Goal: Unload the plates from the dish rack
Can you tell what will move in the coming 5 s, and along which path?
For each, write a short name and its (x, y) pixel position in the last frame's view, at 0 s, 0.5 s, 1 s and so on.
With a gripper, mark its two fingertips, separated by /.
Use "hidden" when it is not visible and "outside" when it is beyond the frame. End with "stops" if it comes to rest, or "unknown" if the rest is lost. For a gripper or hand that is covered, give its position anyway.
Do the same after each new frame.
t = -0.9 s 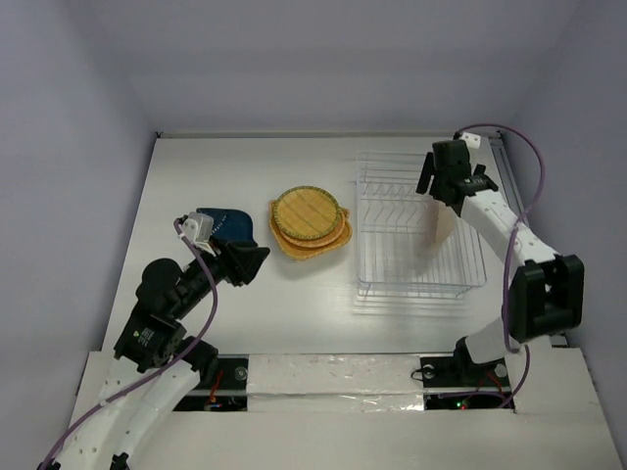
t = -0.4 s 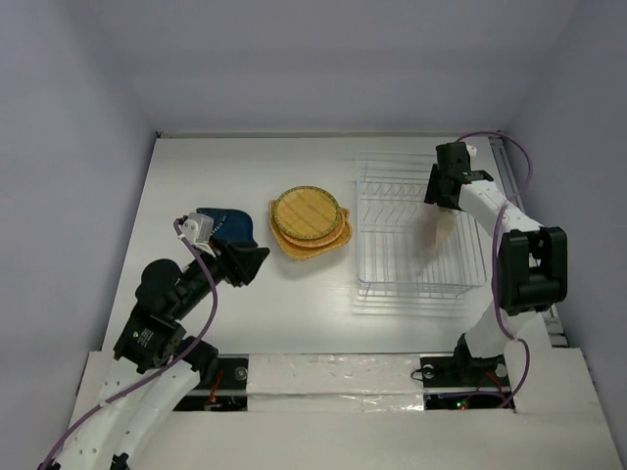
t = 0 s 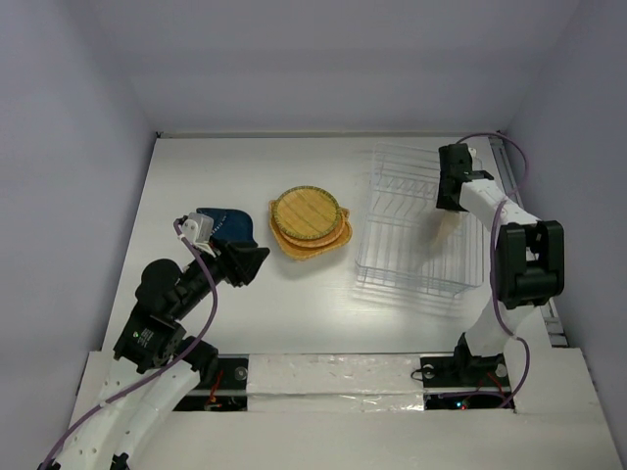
leaf-shaped woven plate: (448, 215) (456, 211) (460, 205) (462, 206) (469, 198) (436, 179) (346, 169) (306, 194) (302, 205) stops
left gripper: (269, 251)/(258, 245) (269, 251)/(258, 245) (269, 251)/(258, 245) (269, 251)/(258, 245) (269, 251)/(258, 245) (269, 251)/(258, 245) (264, 246)/(253, 242) (259, 243)/(248, 240) (257, 241)/(246, 239) (258, 240)/(247, 239) (241, 223)/(210, 217)
right gripper: (438, 207)/(456, 210) (436, 200)/(458, 204) (451, 199)/(463, 202) (437, 200)/(453, 199) (453, 186)/(469, 182) (428, 186)/(441, 186) (360, 166)/(367, 174) (319, 188)/(329, 194) (307, 201)/(325, 206) (311, 186)/(326, 201) (409, 179)/(415, 193)

